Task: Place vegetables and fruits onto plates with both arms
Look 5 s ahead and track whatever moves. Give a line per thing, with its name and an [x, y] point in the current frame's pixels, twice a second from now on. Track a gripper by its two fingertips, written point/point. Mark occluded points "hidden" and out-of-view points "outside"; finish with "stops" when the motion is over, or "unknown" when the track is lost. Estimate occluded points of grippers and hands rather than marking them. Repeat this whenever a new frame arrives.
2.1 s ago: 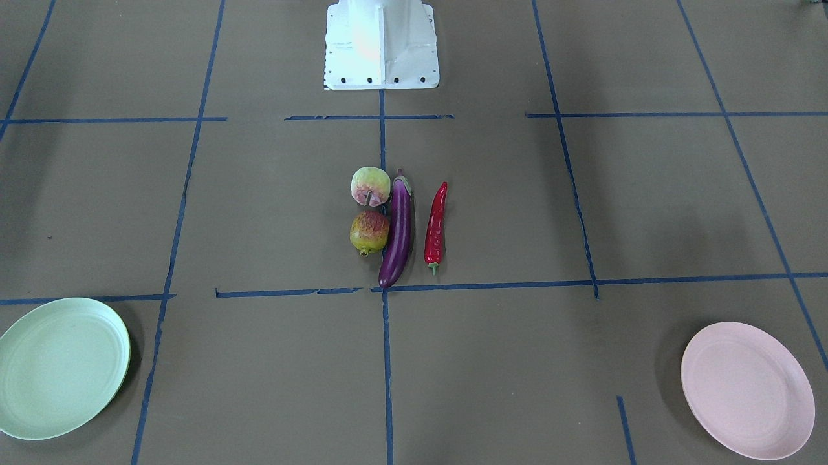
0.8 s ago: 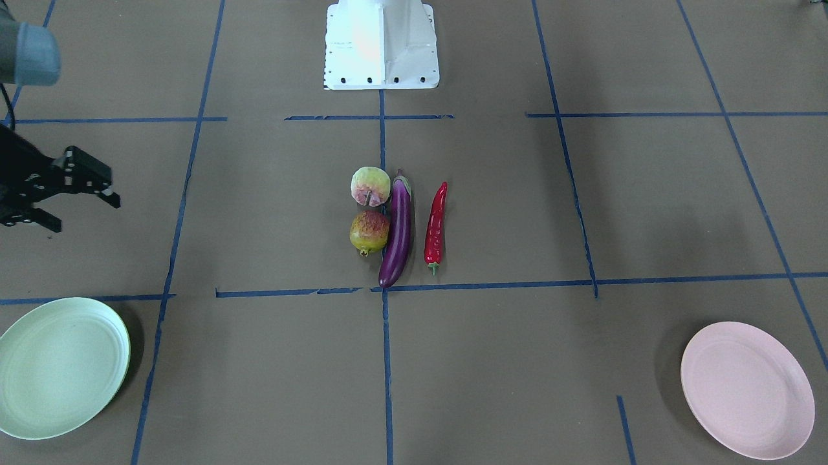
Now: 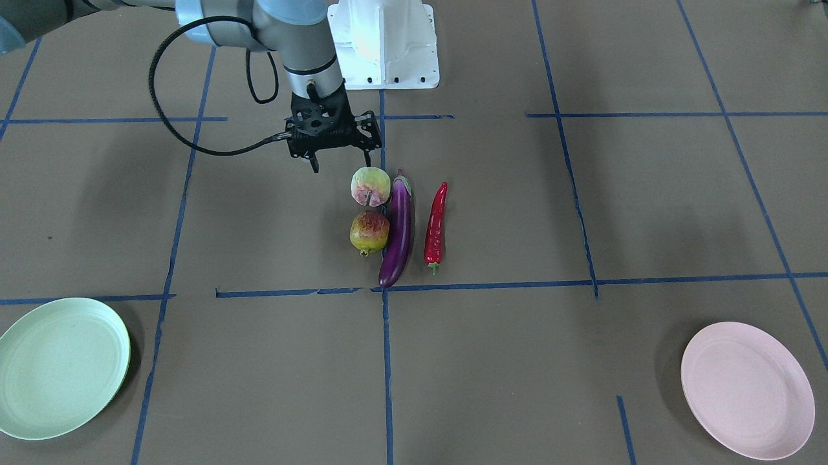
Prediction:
pale green-pink peach: [370, 186] [370, 186] [370, 186] [370, 186] [367, 181] [333, 189] [225, 249] [103, 319] [39, 346] [29, 337] [30, 337]
robot's right gripper: [366, 167]/[318, 173] [396, 178]/[350, 180] [393, 189]/[349, 189] [389, 193]/[346, 192] [391, 184]/[355, 185] [364, 184]/[321, 187] [243, 257]/[191, 269] [101, 332]/[50, 355] [62, 339]/[14, 361] [52, 330]/[2, 350] [24, 335]/outside

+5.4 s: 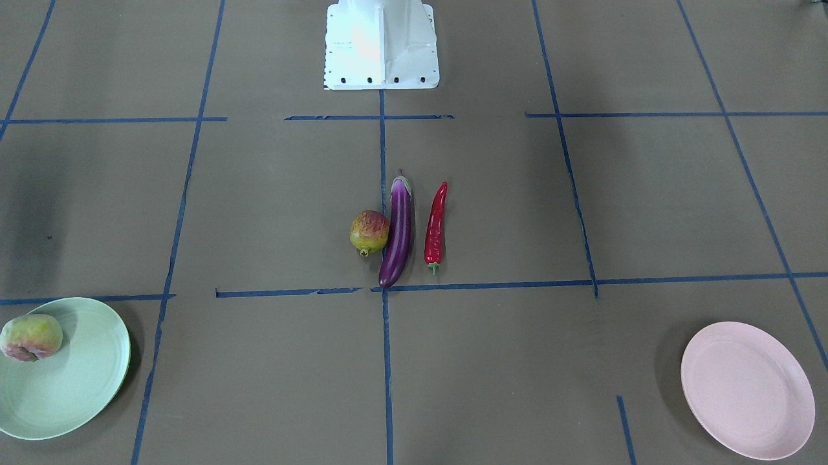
purple eggplant: [399, 230] [399, 230] [399, 230] [399, 230] [399, 230] [403, 232] [417, 241] [505, 278] [643, 343] [712, 373] [778, 402]
robot's left gripper: outside [827, 178]/[773, 168] [635, 197]/[587, 183] [502, 195]/[456, 191] [426, 190]/[382, 192] [416, 195]/[381, 197] [412, 203]/[396, 205] [483, 221]/[465, 225] [630, 301]/[617, 310] [743, 355]/[730, 362] [774, 356]/[748, 364]

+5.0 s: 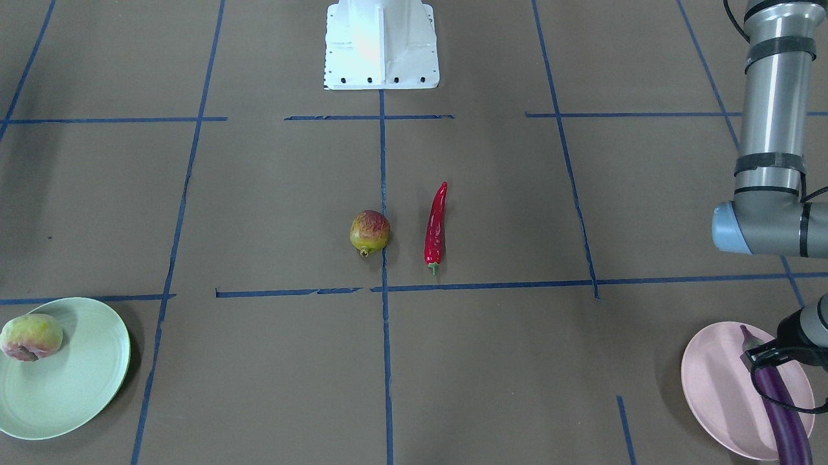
red-green pomegranate: [370, 232] [370, 232] [370, 232] [370, 232] [370, 232] [370, 232] [370, 232] [362, 242] [354, 252] [345, 262] [253, 301]
robot's left gripper: [773, 356]/[749, 364] [815, 333]/[766, 340] [823, 299]/[770, 299] [817, 274]/[762, 274] [801, 271]/[747, 270] [792, 271]/[739, 269] [791, 271]/[738, 269] [791, 271]/[738, 269] [790, 271]/[736, 269] [779, 269]/[727, 268] [760, 266]/[708, 266]
robot's right gripper: outside outside outside [98, 222]/[43, 239] [259, 223]/[203, 232] [374, 224]/[322, 226] [404, 231]/[355, 231] [395, 236]/[349, 235] [390, 235]/[348, 234] [372, 256]/[331, 256] [239, 324]/[186, 333]

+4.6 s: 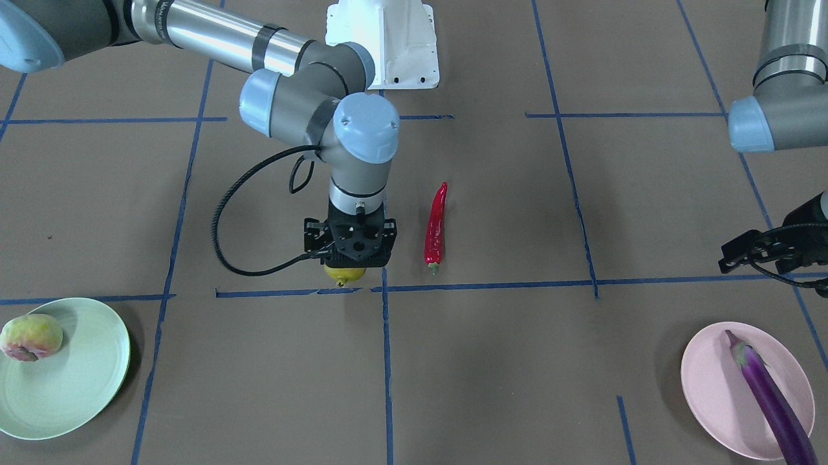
red-green pomegranate: [344, 264] [240, 307] [136, 350] [85, 371] stops
red chili pepper: [436, 229] [436, 229] [436, 229] [436, 229] [436, 229] [436, 229] [436, 229] [436, 229] [433, 229] [475, 249] [578, 297]
robot's left gripper: [776, 268]/[723, 268] [759, 266]/[708, 266] [755, 266]/[703, 265] [749, 265]/[698, 265] [735, 267]/[685, 264] [645, 259]/[597, 254] [541, 243]/[495, 240] [464, 233]/[419, 233] [443, 237]/[406, 238] [437, 244]/[422, 245] [509, 287]/[493, 290]
robot's right gripper: [363, 263]/[321, 264] [215, 331]/[161, 342] [117, 360]/[63, 377] [108, 361]/[54, 378] [59, 365]/outside outside outside outside stops

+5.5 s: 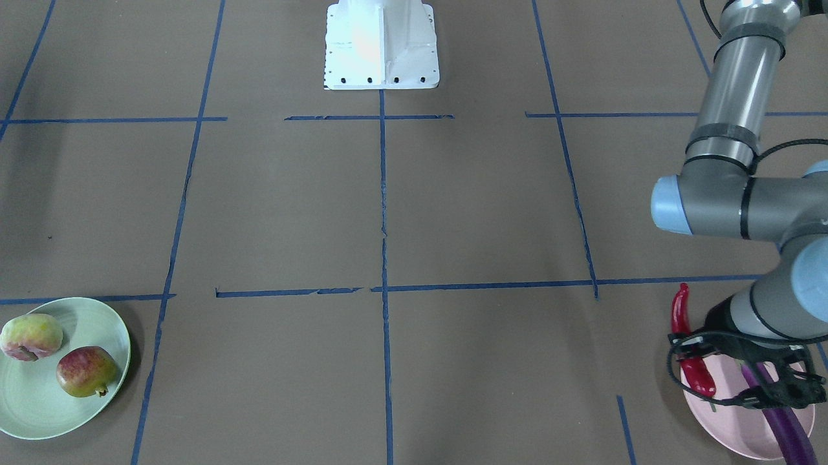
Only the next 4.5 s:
red chili pepper: [688, 347] [715, 364] [717, 371] stops
robot's left gripper: [691, 352]/[673, 354] [737, 368]/[718, 369] [761, 366]/[709, 367] [805, 338]/[754, 334] outside/[786, 281] outside/[815, 202] outside outside stops

